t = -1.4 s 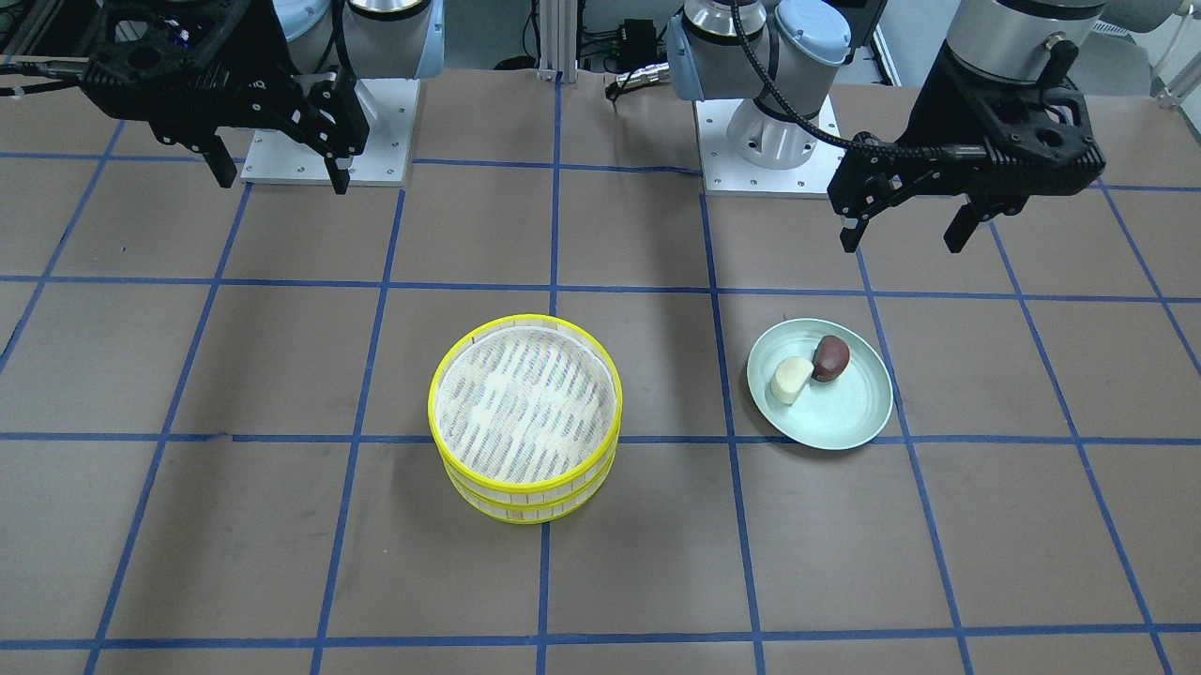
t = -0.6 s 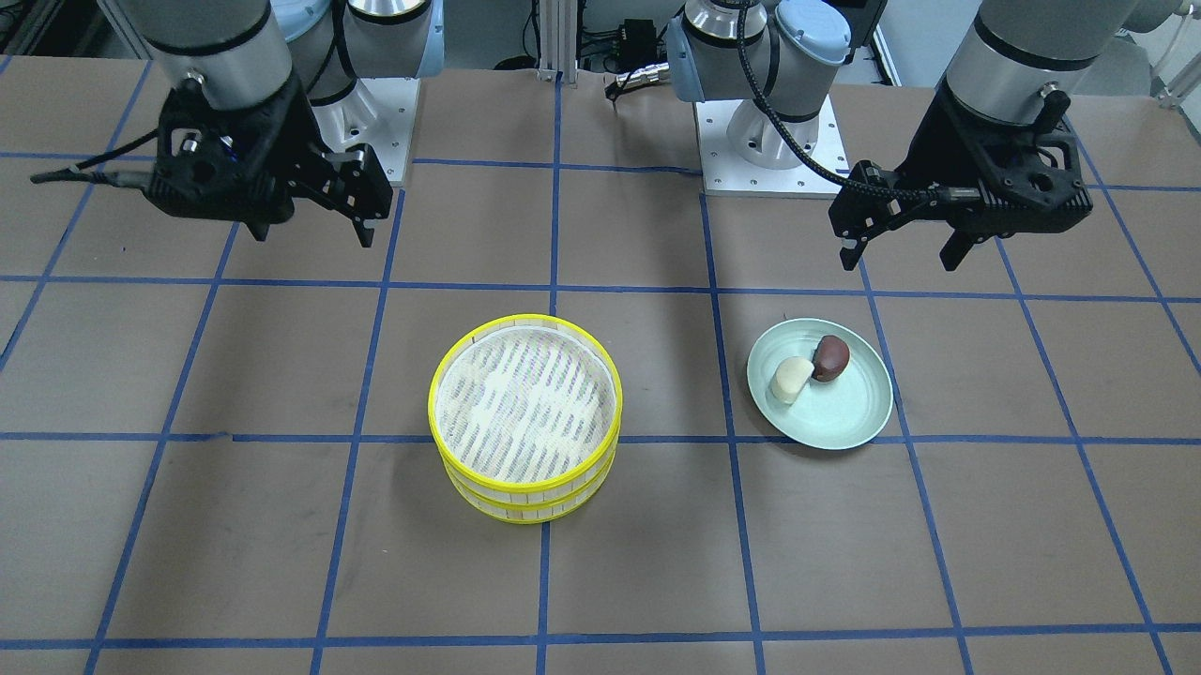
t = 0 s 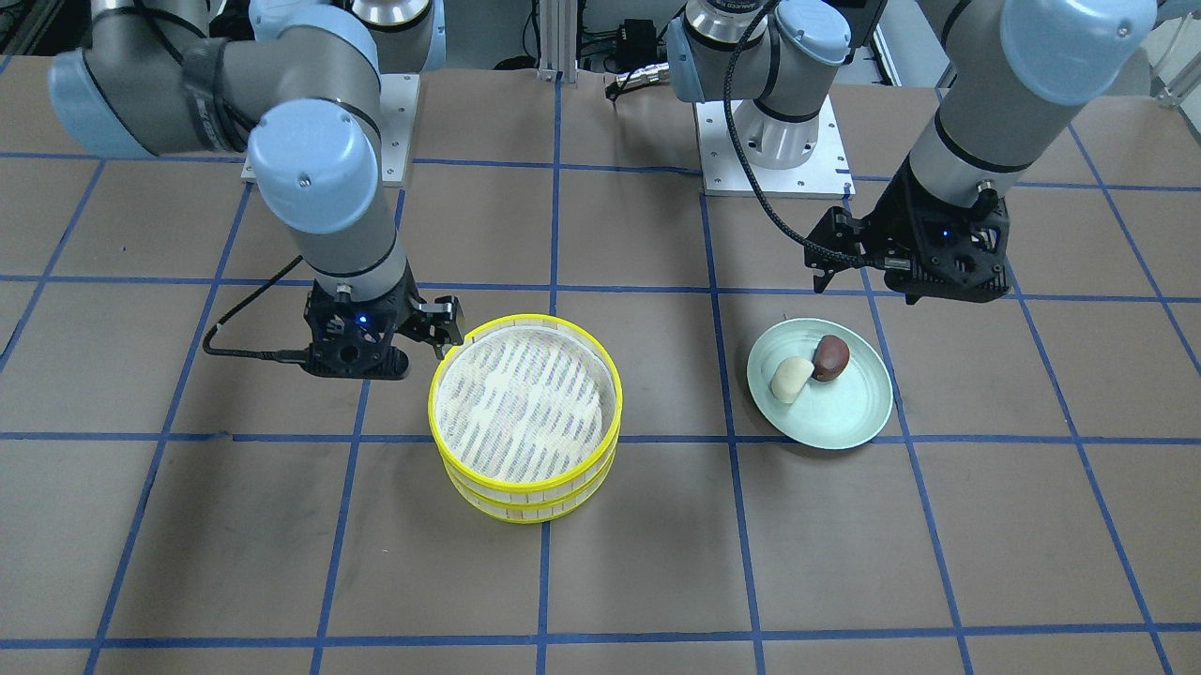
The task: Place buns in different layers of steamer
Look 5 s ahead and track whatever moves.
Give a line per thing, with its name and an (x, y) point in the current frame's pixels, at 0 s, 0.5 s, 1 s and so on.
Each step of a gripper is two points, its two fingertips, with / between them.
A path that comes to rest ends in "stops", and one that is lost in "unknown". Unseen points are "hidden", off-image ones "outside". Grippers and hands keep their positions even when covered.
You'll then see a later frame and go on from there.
yellow-rimmed steamer layer: (525, 405) (521, 397) (517, 389) (494, 378) (381, 353) (291, 334) (289, 334) (288, 334) (295, 335) (380, 343) (489, 394)
white bun: (792, 379) (792, 379) (792, 379) (793, 379) (799, 380) (803, 381) hidden hidden hidden (544, 443) hidden
robot's left gripper: (899, 298)/(817, 289) (862, 348)/(792, 327) (828, 379)/(769, 350) (804, 384)/(764, 362) (794, 380)/(786, 376) (793, 383)/(787, 382) (654, 396)/(650, 395) (540, 409)/(536, 409) (537, 412)/(501, 411) (636, 423)/(569, 422) (826, 400)/(756, 386)
robot's right gripper: (439, 350)/(364, 346) (470, 399)/(412, 398) (446, 399)/(432, 399) (415, 369)/(405, 369) (312, 347)/(301, 348) (187, 348)/(176, 350) (183, 348)/(172, 350) (185, 347)/(174, 349) (199, 347)/(188, 349) (285, 351)/(274, 353) (395, 398)/(386, 398)

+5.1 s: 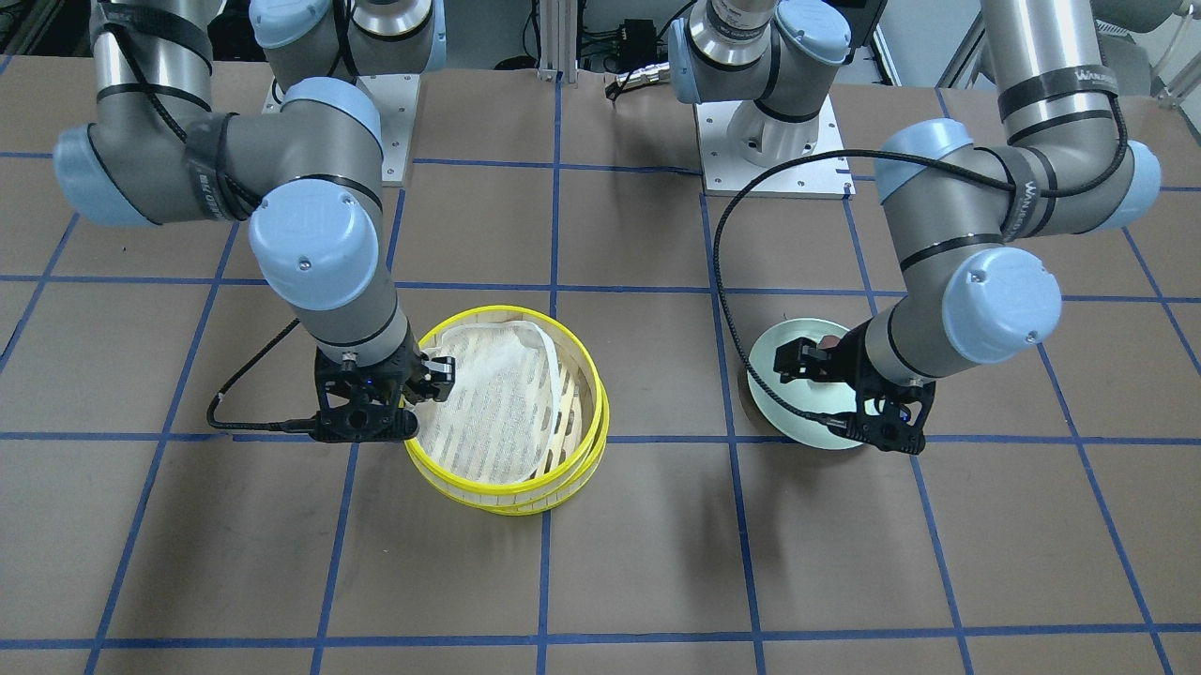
brown bun: (829, 356) (829, 358) (828, 360) (825, 364) (804, 363) (772, 359) (713, 351) (652, 344) (594, 340) (564, 368) (535, 396)
robot's left gripper: (843, 394)/(775, 379) (862, 365)/(807, 343) (857, 363)/(805, 341) (828, 360)/(815, 354) (833, 370)/(827, 368) (781, 360)/(776, 360) (682, 344)/(677, 344) (629, 338)/(624, 338) (600, 334)/(595, 334) (556, 368)/(550, 369) (547, 391)/(516, 395)
robot's right gripper: (406, 403)/(397, 403) (434, 408)/(425, 408) (433, 400)/(424, 400) (433, 398)/(424, 398) (444, 398)/(400, 399) (443, 401)/(385, 401) (405, 397)/(403, 397) (403, 397)/(400, 397) (398, 352)/(338, 351) (370, 221)/(272, 218) (366, 206)/(266, 202)

